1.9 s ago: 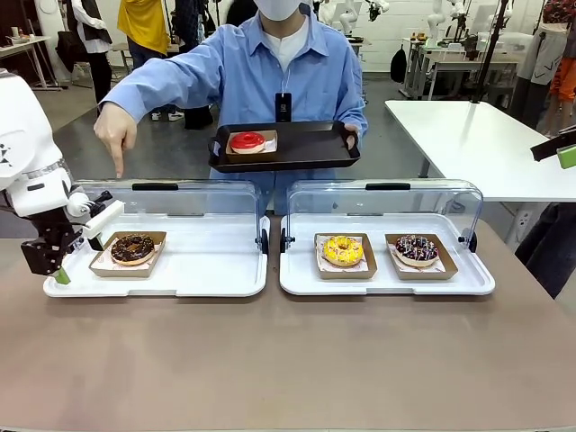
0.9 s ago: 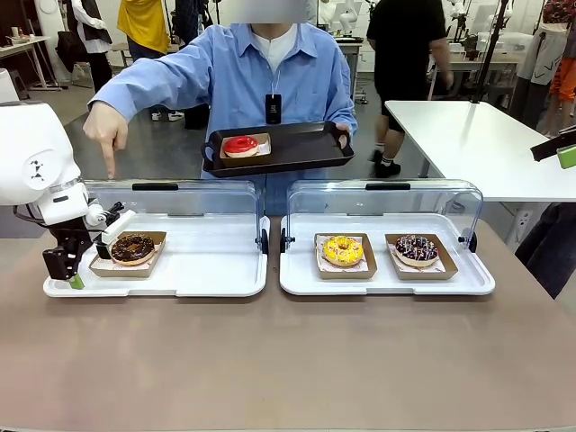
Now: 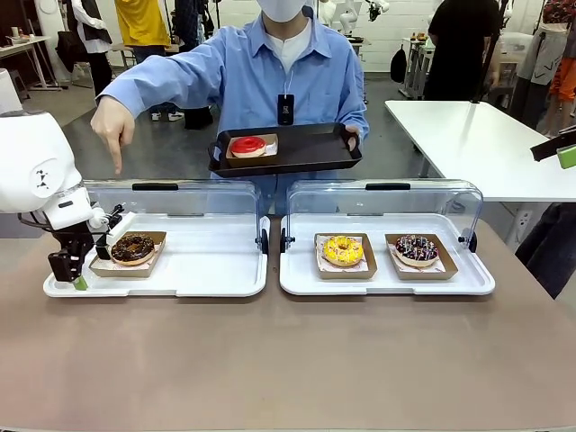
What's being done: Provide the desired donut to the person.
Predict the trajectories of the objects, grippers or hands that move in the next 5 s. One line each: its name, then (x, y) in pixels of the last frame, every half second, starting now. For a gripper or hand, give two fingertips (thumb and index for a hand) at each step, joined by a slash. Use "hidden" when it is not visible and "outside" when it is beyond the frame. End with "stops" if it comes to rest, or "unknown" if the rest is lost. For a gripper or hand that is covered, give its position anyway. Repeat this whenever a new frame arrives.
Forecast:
chocolate donut in cardboard box: (129, 254) (129, 254) (127, 255) (129, 255) (122, 259) (98, 256) (80, 234) (80, 206) (80, 178) (82, 170) (85, 166)
red glazed donut in cardboard box: (252, 150) (252, 150) (251, 149) (252, 148) (254, 148) (254, 149) (252, 148) (248, 142) (245, 136) (239, 141) (233, 148)
black serving tray with handles: (285, 150) (285, 150) (284, 149) (286, 148) (287, 148) (288, 150) (287, 148) (284, 144) (281, 139) (276, 144) (272, 150)
hand on the left: (126, 144)/(118, 173) (125, 145)/(118, 174) (124, 142)/(117, 171) (125, 140)/(118, 167) (127, 133)/(119, 157) (155, 126)/(150, 145) (196, 129)/(196, 147) (203, 128)/(200, 144) (211, 128)/(204, 142) (207, 131)/(200, 145) (201, 136)/(193, 149)
robot's left gripper: (82, 288)/(105, 260) (91, 283)/(101, 271) (94, 279)/(98, 275) (97, 274)/(97, 274) (90, 274)/(90, 274) (54, 274)/(55, 274) (19, 240)/(20, 239) (26, 183)/(27, 182) stops

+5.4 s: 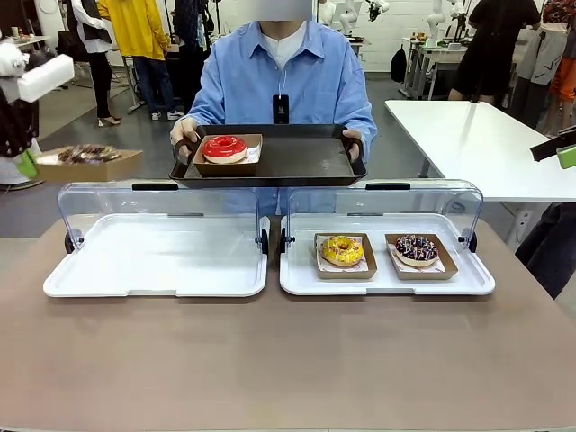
chocolate donut in cardboard box: (87, 163) (154, 91) (250, 84) (292, 117) (299, 126) (301, 128) (303, 134) (303, 144) (303, 151) stops
robot's left gripper: (31, 176)/(31, 175) (101, 87)/(101, 86) (216, 85)/(216, 85) (260, 122)/(260, 122) (271, 134)/(271, 133) (271, 135)/(271, 134) (274, 138)/(274, 138) (281, 150)/(281, 150) (279, 160)/(285, 145) (281, 155)/(288, 137) (282, 155)/(289, 136)

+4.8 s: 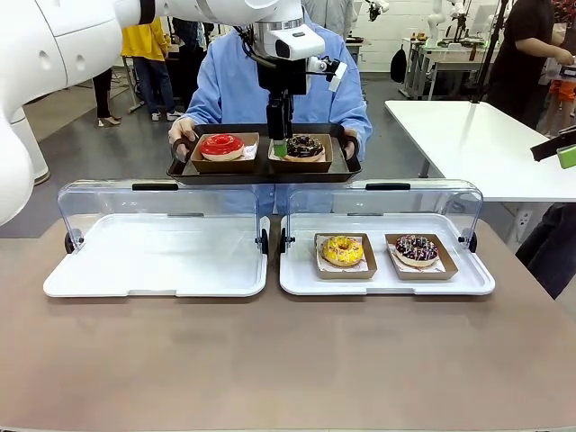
chocolate donut in cardboard box: (301, 153) (303, 151) (303, 150) (301, 151) (300, 152) (298, 151) (295, 149) (328, 139) (383, 125) (421, 115) (436, 115)
red glazed donut in cardboard box: (225, 152) (228, 150) (228, 149) (226, 150) (225, 152) (223, 152) (222, 149) (265, 143) (337, 136) (403, 131) (439, 131)
black serving tray with handles: (265, 154) (267, 152) (267, 151) (266, 152) (265, 154) (263, 153) (261, 151) (298, 144) (360, 134) (407, 125) (433, 125)
hand on the left: (193, 139)/(186, 152) (196, 138)/(189, 150) (196, 136)/(189, 149) (195, 138)/(187, 151) (192, 140)/(185, 153) (190, 140)/(183, 153) (191, 139)/(183, 151) (227, 136)/(226, 149) (289, 132)/(299, 146) (366, 130)/(379, 142) (415, 134)/(424, 144)
hand on the right: (344, 132)/(348, 156) (346, 131)/(350, 154) (345, 130)/(349, 153) (343, 130)/(348, 154) (340, 131)/(345, 154) (338, 131)/(344, 153) (335, 130)/(341, 152) (352, 122)/(359, 138) (378, 110)/(388, 118) (390, 101)/(401, 105) (404, 102)/(414, 105)
robot's left gripper: (282, 155)/(288, 139) (281, 154)/(288, 135) (272, 138)/(282, 119) (200, 153)/(215, 133) (136, 175)/(154, 149) (117, 185)/(135, 161) (113, 187)/(131, 164) (114, 187)/(132, 164) (108, 185)/(135, 167) (19, 175)/(71, 160) outside/(27, 150)

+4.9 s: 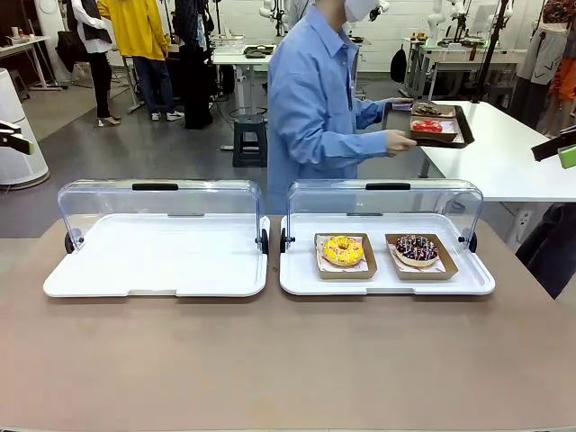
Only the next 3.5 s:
chocolate donut in cardboard box: (433, 113) (449, 120) (469, 134) (478, 140) (482, 143) stops
red glazed donut in cardboard box: (433, 131) (463, 134) (487, 149) (496, 155) (500, 159) stops
black serving tray with handles: (428, 124) (452, 130) (474, 144) (482, 151) (485, 154) stops
hand on the left: (407, 133)/(416, 143) (448, 139)/(458, 148) (486, 159)/(492, 168) (495, 166)/(503, 176) stops
hand on the right: (401, 100)/(412, 103) (416, 108)/(423, 113) (438, 123)/(436, 129) (447, 129)/(444, 136) (452, 132)/(448, 139) stops

